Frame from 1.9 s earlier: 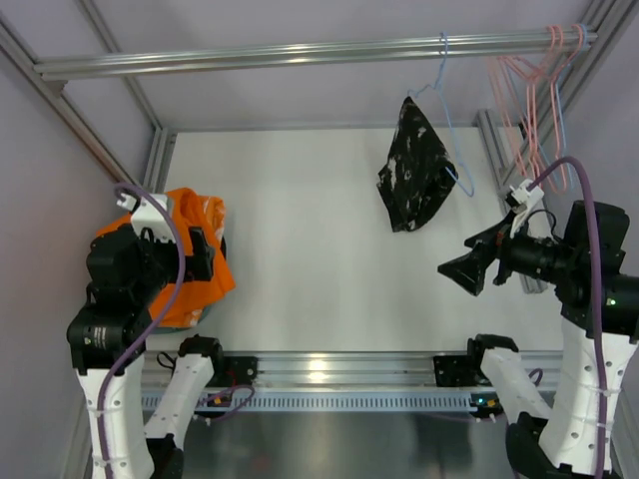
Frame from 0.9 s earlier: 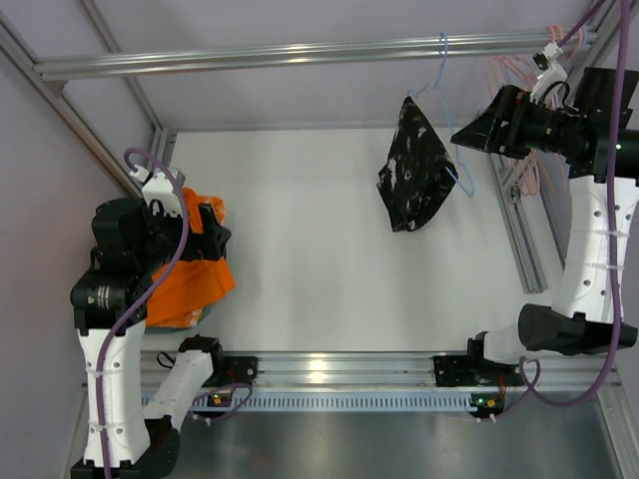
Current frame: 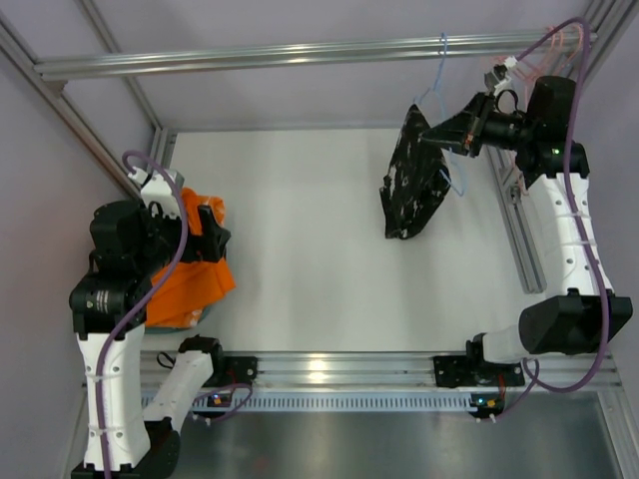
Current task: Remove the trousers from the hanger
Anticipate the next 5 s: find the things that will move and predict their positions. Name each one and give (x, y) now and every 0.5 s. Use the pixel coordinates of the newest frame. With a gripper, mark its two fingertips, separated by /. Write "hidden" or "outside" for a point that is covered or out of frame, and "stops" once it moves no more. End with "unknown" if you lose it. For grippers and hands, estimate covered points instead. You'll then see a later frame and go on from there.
black and white patterned trousers: (414, 178) (409, 149) (395, 162) (354, 180) (371, 165) (378, 149) (394, 153) (394, 154) (393, 147) (393, 146) (380, 151)
light blue wire hanger: (439, 126) (439, 100) (417, 131) (386, 138) (386, 126) (396, 109) (412, 106) (413, 106) (414, 104) (417, 110) (410, 136)
left gripper: (230, 235)/(205, 207) (225, 237)/(198, 216) (237, 230)/(198, 214) (260, 199)/(225, 176) (320, 196)/(293, 171) (380, 223)/(337, 172) (395, 219)/(354, 169) (389, 209)/(347, 157) (385, 175)/(355, 143) (387, 154)/(370, 136) (373, 119)/(364, 108)
right gripper: (420, 136)/(423, 139) (425, 108)/(427, 111) (400, 150)/(402, 153) (377, 154)/(379, 157) (364, 139)/(366, 142) (369, 120)/(371, 123) (380, 114)/(382, 117) (381, 113)/(383, 116) (383, 111)/(385, 114) (386, 120)/(388, 123) (391, 154)/(393, 157)

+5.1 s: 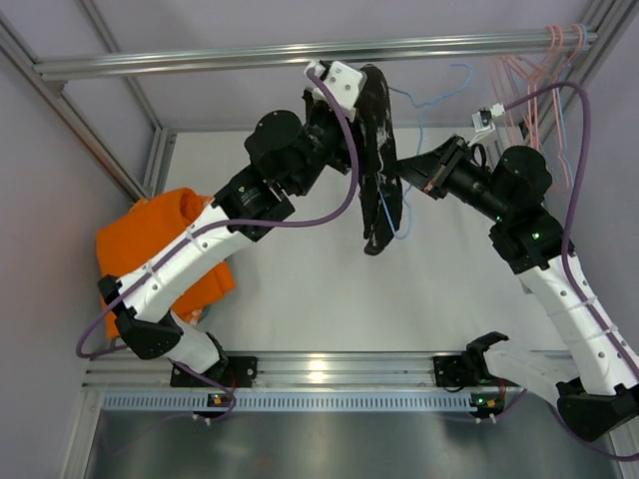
black and white patterned trousers: (375, 153) (356, 99) (314, 90) (173, 95) (63, 265) (88, 293) (136, 237) (168, 248) stops
light blue wire hanger: (407, 146) (392, 178) (395, 200) (390, 206) (386, 200) (381, 208) (384, 215) (408, 209) (461, 187) (492, 120) (494, 113)
left gripper: (367, 108)/(359, 98) (336, 53)/(330, 42) (281, 32)/(275, 22) (128, 64)/(121, 54) (18, 239)/(11, 230) (47, 264)/(40, 257) (119, 192)/(111, 189) (181, 215)/(161, 212) (177, 199)/(108, 187) (174, 199)/(113, 179) (172, 206)/(112, 186)
right gripper: (392, 166)/(394, 169) (390, 200)/(392, 203) (395, 227)/(397, 230) (397, 236)/(399, 239) (397, 231)/(399, 234) (394, 236)/(396, 239) (398, 241)/(400, 244) (422, 238)/(424, 241) (469, 214)/(471, 217) (497, 145)/(499, 148) (496, 138)/(501, 141)

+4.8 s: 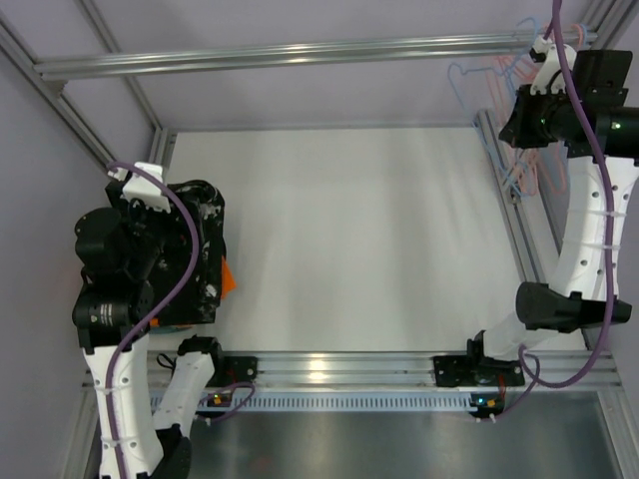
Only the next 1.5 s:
left gripper: (172, 206)/(112, 186) (174, 206)/(114, 188) (207, 211)/(195, 186) (208, 228)/(197, 203)
right gripper: (499, 135)/(501, 138) (489, 144)/(501, 148) (473, 191)/(509, 197) (446, 253)/(477, 236)

